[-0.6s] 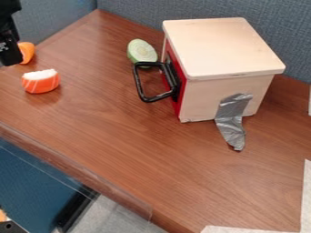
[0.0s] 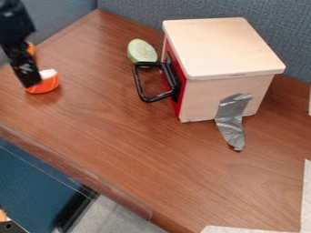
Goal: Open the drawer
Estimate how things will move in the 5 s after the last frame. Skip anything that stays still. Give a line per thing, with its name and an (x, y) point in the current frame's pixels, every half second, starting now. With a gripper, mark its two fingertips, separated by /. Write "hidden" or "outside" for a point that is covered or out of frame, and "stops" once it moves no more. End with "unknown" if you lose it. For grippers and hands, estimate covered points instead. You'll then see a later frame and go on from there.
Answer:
red-fronted wooden drawer: (207, 79) (207, 79) (207, 79) (207, 79) (207, 79) (207, 79) (207, 79) (207, 79) (205, 78) (191, 78) (169, 78)
black robot gripper: (31, 87)/(34, 77) (61, 79)/(75, 78) (91, 71)/(115, 80) (108, 71)/(139, 80) (117, 75)/(151, 80) (121, 80)/(156, 83) (122, 87)/(156, 88) (121, 94)/(150, 96) (127, 96)/(143, 97) (115, 96)/(125, 97) (90, 97)/(99, 98)

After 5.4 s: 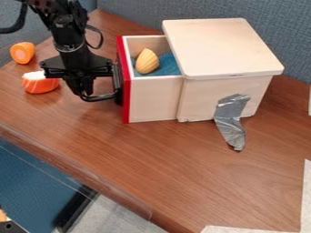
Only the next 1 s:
red-fronted wooden drawer: (159, 79) (153, 80) (149, 80)
yellow toy corn piece: (147, 61) (141, 63) (137, 63)
black robot gripper: (79, 95)/(88, 96) (72, 96)/(82, 96) (68, 96)/(78, 97)

